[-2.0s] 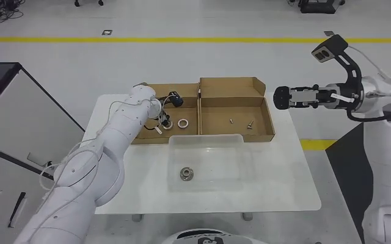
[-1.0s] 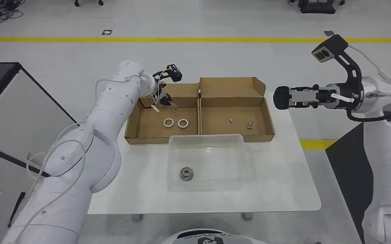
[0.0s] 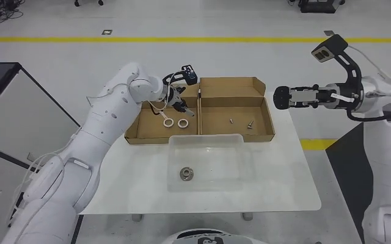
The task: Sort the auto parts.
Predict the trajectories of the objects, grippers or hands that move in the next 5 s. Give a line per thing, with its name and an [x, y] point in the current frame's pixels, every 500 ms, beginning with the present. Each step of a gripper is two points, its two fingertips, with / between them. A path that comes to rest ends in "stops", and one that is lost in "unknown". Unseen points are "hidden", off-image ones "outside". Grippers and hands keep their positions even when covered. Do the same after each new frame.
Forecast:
robot's left gripper: [180, 90]/[193, 116] [182, 92]/[194, 118] [182, 115]/[192, 147] [176, 135]/[185, 169] [179, 137]/[187, 172] [181, 141]/[188, 176] [184, 143]/[189, 177] [184, 158]/[186, 174] [185, 163]/[186, 180] stops

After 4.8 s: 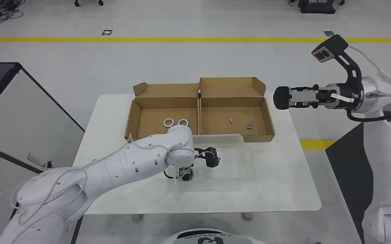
metal flange: [187, 174] [187, 174] [187, 173] [190, 168] [195, 160] [198, 151] [199, 144] [201, 127] [184, 97] [146, 88] [110, 83]
robot's left gripper: [186, 165]/[187, 182] [185, 165]/[187, 182] [186, 173]/[186, 175] [188, 166]/[188, 169] [190, 162]/[190, 165] [199, 149]/[200, 151] [198, 145]/[198, 148] [203, 122]/[203, 124] [186, 97]/[183, 99] [149, 85]/[143, 88] [118, 82]/[109, 85]

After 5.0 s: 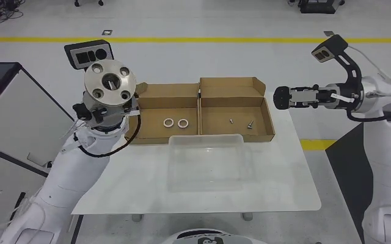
metal flange: [110, 83] [169, 103] [115, 90] [140, 97] [156, 103] [109, 96] [150, 101] [130, 96] [131, 95] [165, 95] [186, 106]
robot's left gripper: [118, 82]/[109, 85] [170, 101]/[167, 104] [122, 90]/[114, 93] [143, 96]/[138, 98] [163, 101]/[158, 104] [109, 95]/[101, 97] [158, 102]/[154, 104] [129, 94]/[122, 97] [128, 95]/[121, 97] [170, 97]/[168, 98] [184, 106]/[185, 106]

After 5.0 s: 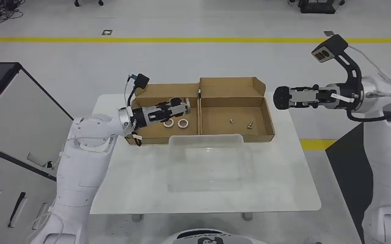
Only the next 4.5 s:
metal flange: [186, 106] [177, 95] [161, 95] [148, 111] [146, 120] stops
robot's left gripper: [184, 106]/[185, 106] [175, 94]/[176, 95] [157, 94]/[159, 94] [145, 111]/[147, 112] [144, 119]/[146, 120] [143, 119]/[148, 122] [139, 100]/[164, 110] [159, 88]/[180, 100] [166, 88]/[173, 109] [168, 89]/[170, 115]

